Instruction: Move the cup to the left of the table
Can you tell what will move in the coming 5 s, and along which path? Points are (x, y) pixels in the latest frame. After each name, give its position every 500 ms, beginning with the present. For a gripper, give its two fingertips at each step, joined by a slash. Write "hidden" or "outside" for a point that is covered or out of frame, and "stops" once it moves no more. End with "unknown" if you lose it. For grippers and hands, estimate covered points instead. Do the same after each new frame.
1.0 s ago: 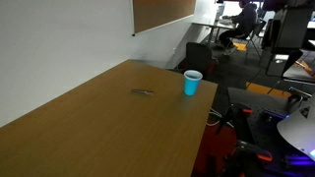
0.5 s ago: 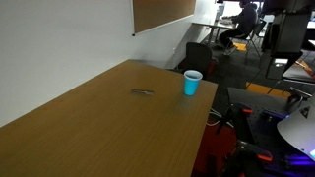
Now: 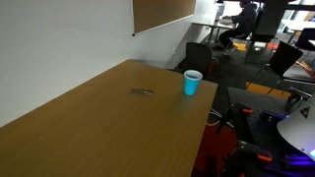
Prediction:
blue plastic cup: (192, 83) (192, 83) (192, 83) (192, 83) (192, 83) (192, 83) (192, 83) (192, 83) (189, 82) (187, 78) (184, 70)
gripper: (248, 58)/(250, 62) (225, 38)/(215, 38) (207, 38)/(194, 39) (203, 52)/(189, 54) (201, 61)/(188, 63) (194, 69)/(182, 71) (191, 73)/(178, 75) (189, 76)/(177, 78) (183, 79)/(179, 80) (181, 76)/(181, 77) (180, 65)/(180, 65)

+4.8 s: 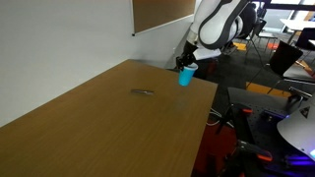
blue plastic cup: (187, 74) (180, 64) (172, 57) (162, 62) (151, 81) (140, 102) (130, 117) (127, 122) (124, 127) (124, 133) (121, 138)
gripper: (182, 70)/(181, 70) (175, 59)/(174, 59) (167, 51)/(166, 52) (157, 58)/(157, 59) (146, 81)/(145, 82) (135, 107)/(134, 109) (122, 124)/(121, 126) (120, 135)/(120, 137) (121, 132)/(121, 134) (122, 128)/(121, 135) (123, 119)/(121, 140)

